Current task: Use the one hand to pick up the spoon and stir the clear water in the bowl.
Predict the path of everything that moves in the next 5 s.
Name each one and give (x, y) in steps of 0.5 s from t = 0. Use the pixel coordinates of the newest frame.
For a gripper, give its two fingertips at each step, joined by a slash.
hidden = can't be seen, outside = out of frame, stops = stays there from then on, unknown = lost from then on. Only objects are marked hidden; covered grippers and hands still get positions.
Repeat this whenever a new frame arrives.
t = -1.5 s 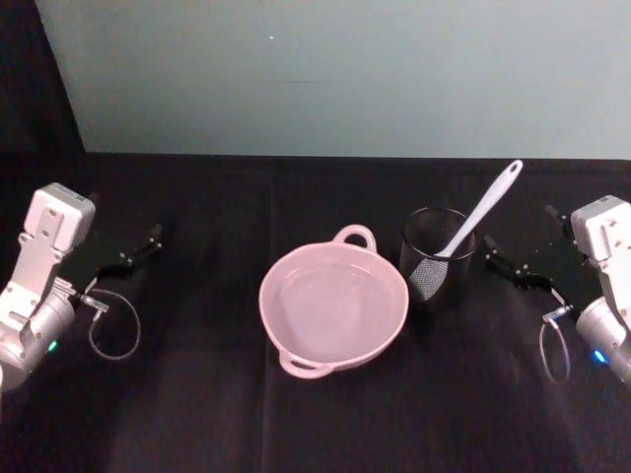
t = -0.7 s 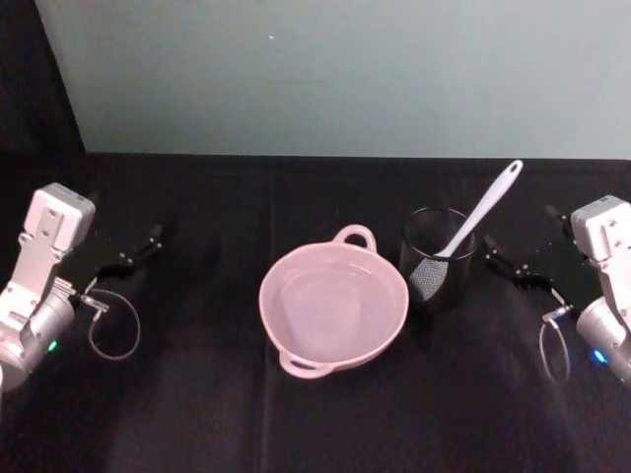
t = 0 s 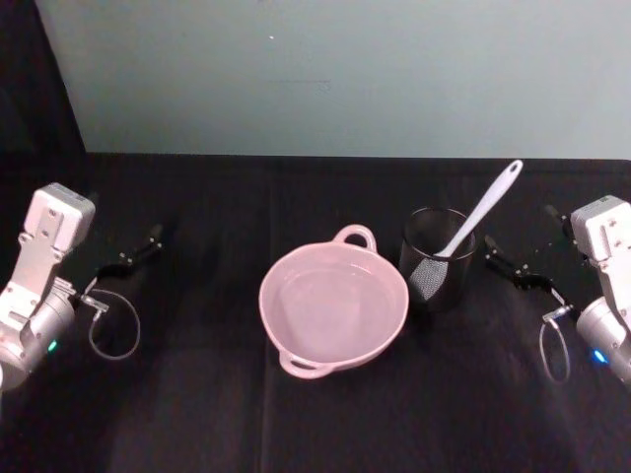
white silicone spatula spoon: (465, 232) (465, 232) (465, 232) (465, 232) (466, 223) (468, 213) (469, 203) (465, 163) (464, 146) stops
robot's right gripper: (488, 242)/(545, 212) (509, 247)/(570, 221) (495, 212)/(540, 216) (492, 172)/(520, 191) (488, 169)/(507, 183) (499, 172)/(505, 177) (499, 150)/(505, 151) (479, 95)/(486, 93) (474, 77)/(482, 73) stops

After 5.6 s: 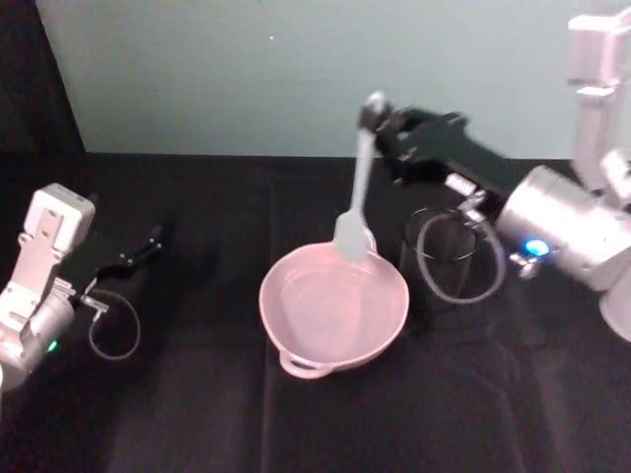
white silicone spatula spoon: (361, 179) (315, 241) (304, 252) (346, 224) (346, 255) (304, 258) (336, 233) (363, 239) (312, 265) (293, 245) (348, 223)
robot's right gripper: (364, 116)/(370, 111) (311, 186)/(317, 181) (296, 200)/(302, 195) (342, 169)/(348, 165) (338, 204)/(344, 199) (281, 209)/(287, 204) (324, 173)/(331, 169) (366, 183)/(373, 179) (299, 212)/(305, 206) (281, 190)/(287, 186) (361, 155)/(367, 152)

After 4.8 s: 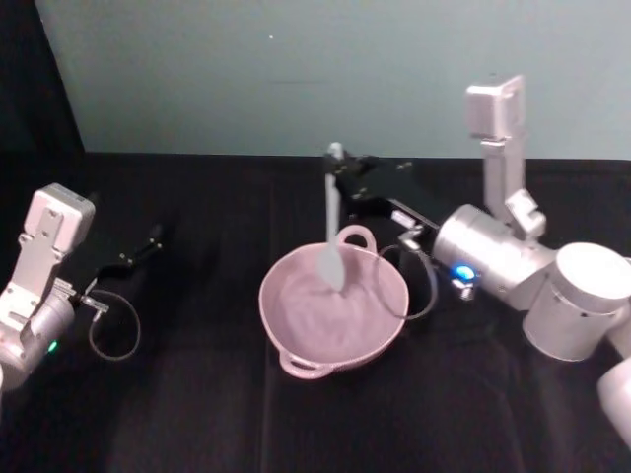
white silicone spatula spoon: (332, 219) (372, 229) (315, 264) (296, 250) (309, 256) (321, 262) (293, 261) (306, 238) (370, 225) (332, 255) (284, 254)
robot's right gripper: (324, 163)/(330, 159) (368, 171)/(375, 168) (305, 212)/(311, 206) (280, 195)/(286, 190) (361, 159)/(368, 156) (354, 192)/(361, 187) (270, 207)/(277, 202) (291, 175)/(298, 171) (365, 168)/(371, 164) (329, 196)/(336, 192) (271, 196)/(277, 191)

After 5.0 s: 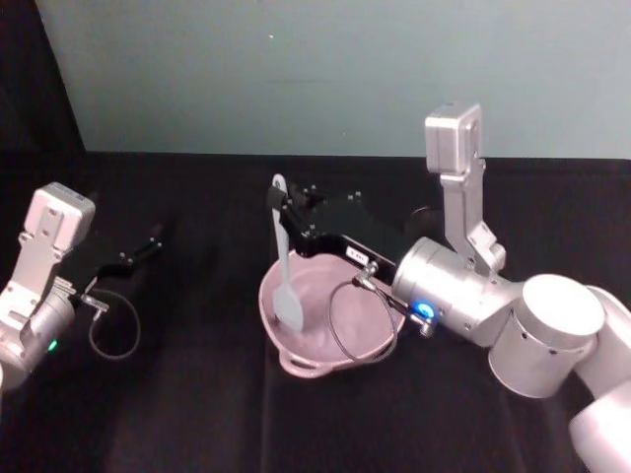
white silicone spatula spoon: (284, 254) (336, 238) (370, 227) (329, 240) (289, 252) (345, 224) (364, 235) (315, 252) (327, 243) (358, 227) (322, 247)
robot's right gripper: (271, 196)/(277, 191) (334, 162)/(341, 159) (373, 175)/(380, 172) (305, 211)/(312, 206) (275, 197)/(282, 192) (338, 161)/(345, 157) (369, 175)/(376, 171) (299, 200)/(306, 195) (288, 177)/(294, 173) (350, 162)/(357, 159) (321, 192)/(328, 188)

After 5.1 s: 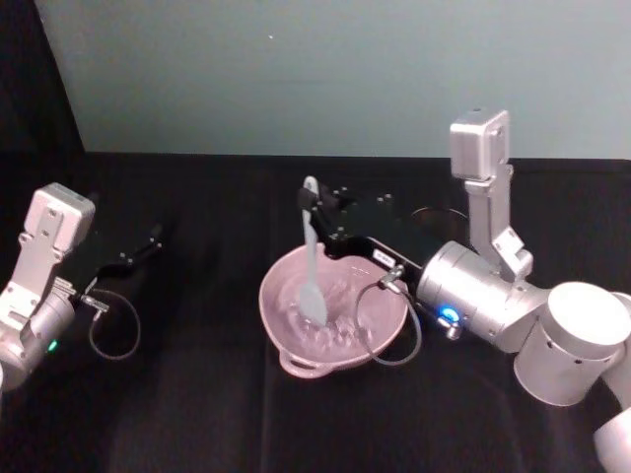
white silicone spatula spoon: (312, 253) (306, 230) (392, 147) (455, 149) (443, 178) (439, 209) (444, 223) (455, 228) (465, 232) stops
robot's right gripper: (302, 197)/(309, 192) (295, 171)/(302, 166) (387, 83)/(395, 78) (456, 84)/(464, 79) (444, 116)/(452, 113) (441, 153)/(449, 150) (469, 166)/(476, 166) (509, 168)/(531, 174) (506, 206)/(551, 210) (531, 242)/(591, 225) (523, 232)/(582, 216)

